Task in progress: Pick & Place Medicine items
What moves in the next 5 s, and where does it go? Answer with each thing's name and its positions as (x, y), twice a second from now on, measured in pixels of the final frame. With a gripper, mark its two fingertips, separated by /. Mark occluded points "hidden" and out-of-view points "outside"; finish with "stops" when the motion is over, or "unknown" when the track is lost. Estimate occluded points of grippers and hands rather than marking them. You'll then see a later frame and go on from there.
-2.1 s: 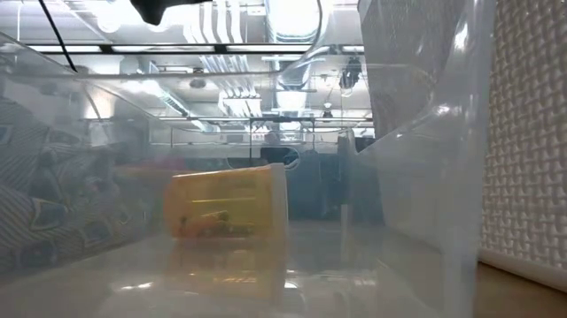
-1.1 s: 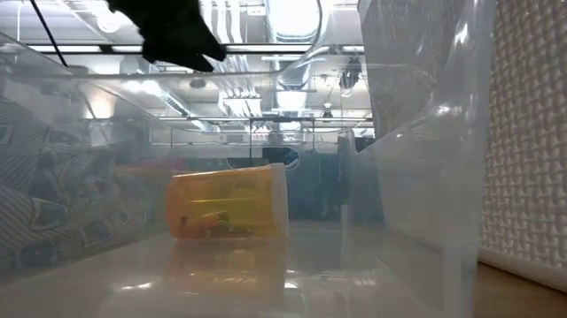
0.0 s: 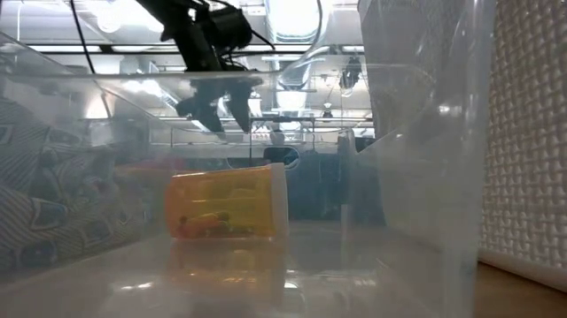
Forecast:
robot's left gripper: (225, 140)/(247, 133) (233, 161)/(257, 156) (229, 179)/(255, 174) (232, 191)/(258, 186) (224, 198)/(251, 195) (227, 198)/(251, 195) (232, 197)/(248, 195) (233, 197)/(247, 195) (234, 196)/(248, 194) (234, 183)/(248, 181) (234, 181)/(248, 179)

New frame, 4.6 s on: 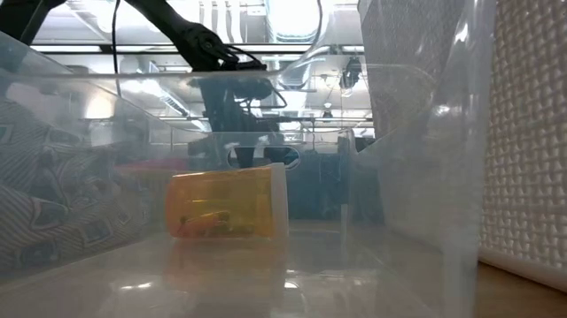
robot's left gripper: (234, 182)/(248, 179) (235, 181)/(248, 178) (240, 178)/(262, 173) (238, 178)/(268, 172) (238, 185)/(267, 180) (236, 196)/(265, 192) (233, 199)/(262, 195) (237, 198)/(262, 194) (242, 198)/(258, 195) stops

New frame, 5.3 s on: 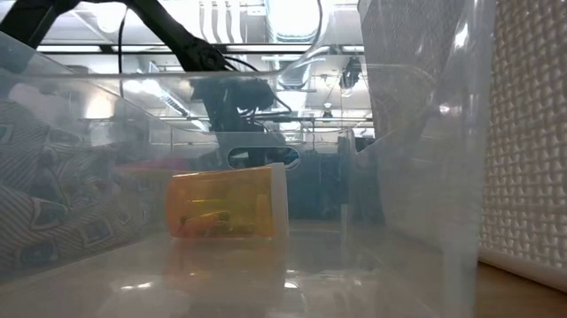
white medicine bottle with blue-marked label: hidden hidden hidden hidden (251, 78) (250, 44) (245, 15) (223, 1) hidden hidden hidden
robot's left gripper: (243, 192)/(261, 189) (241, 178)/(259, 173) (243, 152)/(260, 146) (244, 117)/(260, 108) (247, 85)/(259, 71) (251, 50)/(259, 35) (250, 18)/(253, 1) outside outside outside outside

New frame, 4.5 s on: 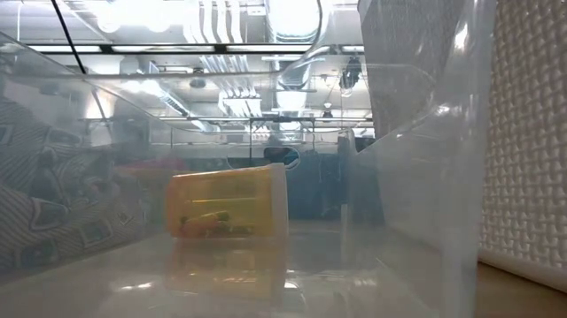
white medicine bottle with blue-marked label: hidden hidden hidden hidden (223, 3) (226, 14) (237, 42) (236, 79) (245, 99) (255, 118) (265, 161)
robot's left gripper: outside outside outside outside outside (249, 0)/outside (268, 45)/outside (252, 90)/(190, 32) (261, 127)/(201, 83) (272, 131)/(215, 89) (277, 132)/(207, 84)

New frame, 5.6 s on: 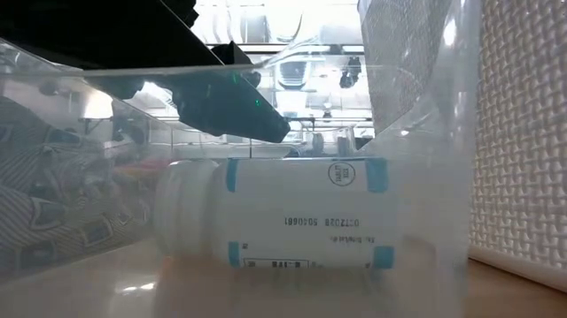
robot's left gripper: (278, 133)/(204, 81) (279, 115)/(208, 54) (278, 49)/outside (271, 0)/outside outside outside outside outside (229, 28)/(244, 12) (241, 47)/(257, 35) (245, 52)/(263, 39)

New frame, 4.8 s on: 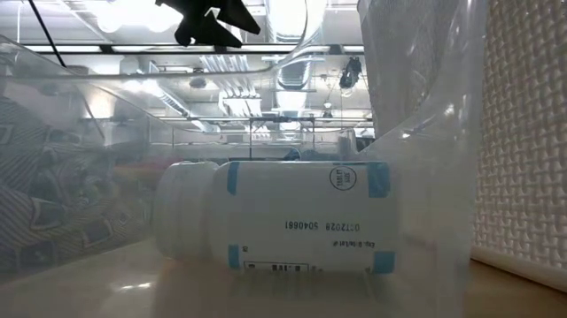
robot's left gripper: (242, 46)/(259, 33) (253, 71)/(271, 63) (267, 83)/(286, 75) (286, 66)/(304, 52) (287, 61)/(304, 51) (284, 71)/(301, 60) (277, 93)/(290, 86) (290, 84)/(292, 85) (286, 91)/(283, 89) (284, 93)/(281, 92) (283, 96)/(280, 95)

